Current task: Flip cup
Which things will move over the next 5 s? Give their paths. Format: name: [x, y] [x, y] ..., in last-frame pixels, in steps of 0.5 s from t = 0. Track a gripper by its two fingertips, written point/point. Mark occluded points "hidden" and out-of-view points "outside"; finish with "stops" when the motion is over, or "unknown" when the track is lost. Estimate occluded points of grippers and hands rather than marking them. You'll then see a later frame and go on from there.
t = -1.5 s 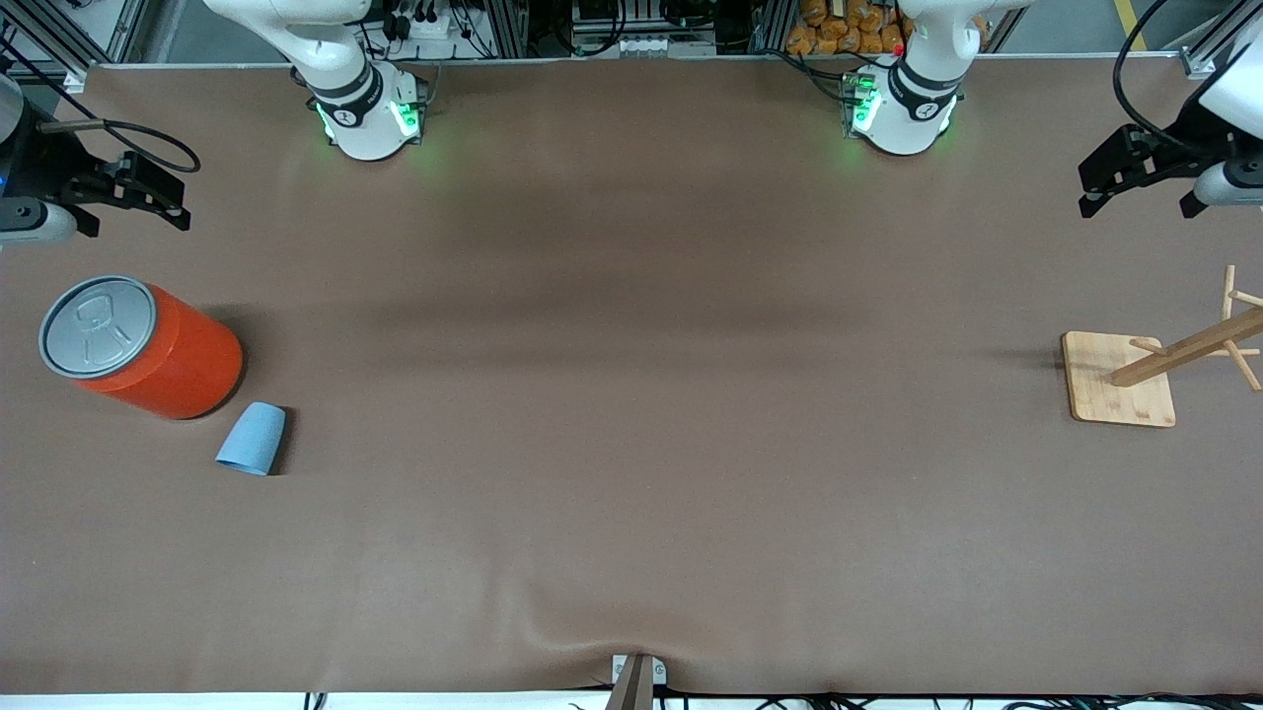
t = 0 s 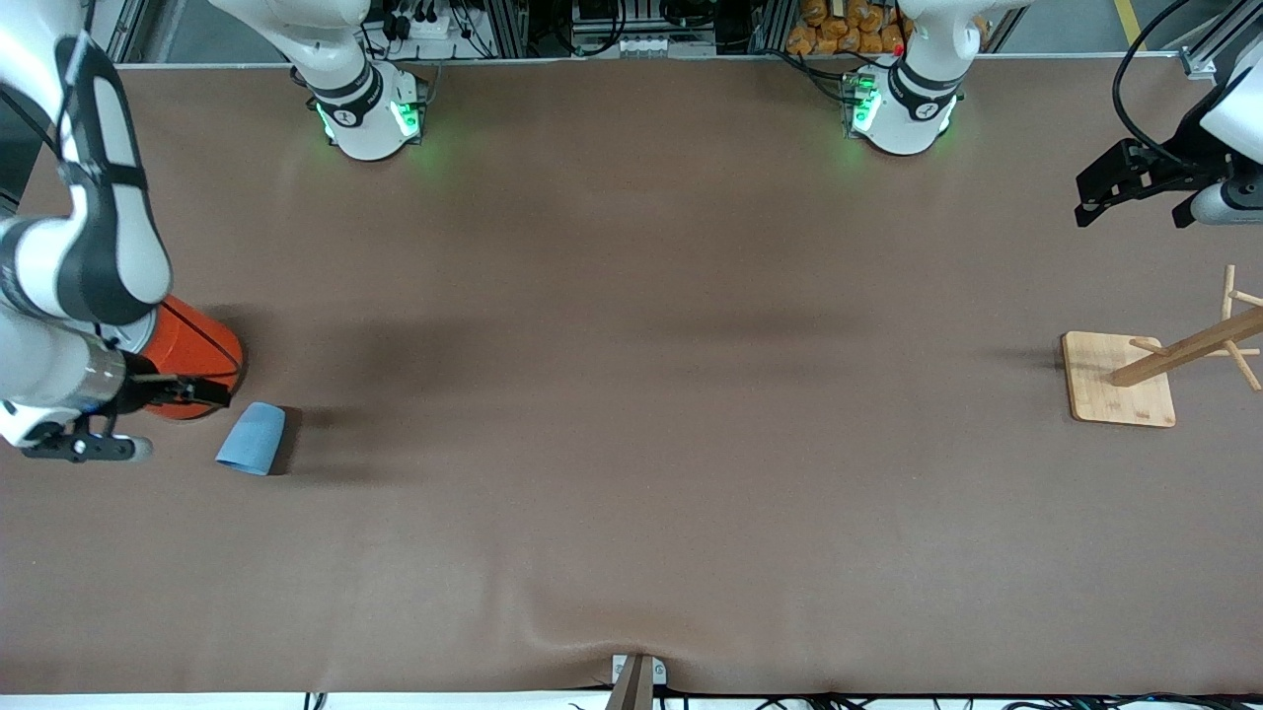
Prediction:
light blue cup: [253, 438] [253, 438] [254, 443] [267, 455] [373, 466] [510, 414] [588, 366] [636, 346] [639, 347] [639, 353] [639, 358]
robot's left gripper: [1081, 221]/[1170, 222] [1082, 221]/[1171, 222] [1084, 221]/[1173, 221] [1086, 221]/[1176, 221] [1081, 221]/[1169, 223] [1011, 280]/[1080, 285] [906, 337]/[948, 339] [815, 360]/[845, 355] [726, 362]/[755, 354] [700, 362]/[729, 354] [677, 361]/[699, 356]
robot's right gripper: [162, 399]/[224, 400] [193, 430]/[249, 432] [220, 445]/[264, 445] [235, 462]/[281, 457] [344, 469]/[389, 444] [483, 430]/[508, 391] [585, 384]/[594, 345] [642, 363]/[641, 325] [641, 361]/[639, 315] [568, 353]/[581, 300] [342, 406]/[389, 354]

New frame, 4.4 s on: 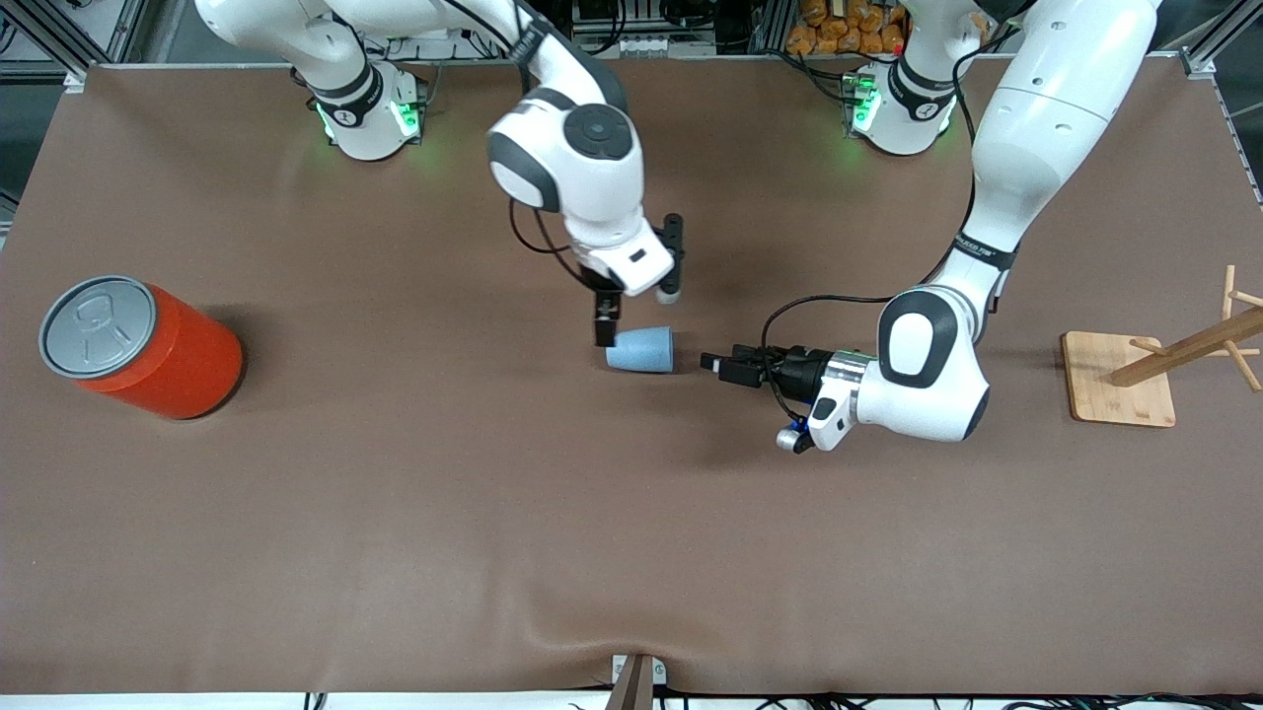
light blue cup: [639, 351] [639, 357] [639, 361] [639, 364] [642, 378] [720, 409] [853, 431] [932, 434] [941, 432] stops
robot's left gripper: [700, 359]/[729, 350] [686, 364]/[710, 359] [669, 361]/[686, 357] [649, 362]/[662, 358] [645, 368]/[646, 367] [695, 412]/[697, 412] [846, 427]/[849, 427] [937, 433]/[940, 432] [924, 443]/[953, 440] [1009, 384]/[1084, 375] [1054, 290]/[1141, 283]
robot's right gripper: [609, 344]/[614, 293] [413, 391]/[450, 336] [246, 415]/[314, 382] [159, 376]/[234, 364] [151, 318]/[228, 310] [172, 294]/[249, 287] [156, 264]/[235, 257] [118, 246]/[201, 241] [109, 244]/[193, 239] [94, 245]/[179, 241] [88, 246]/[172, 243]

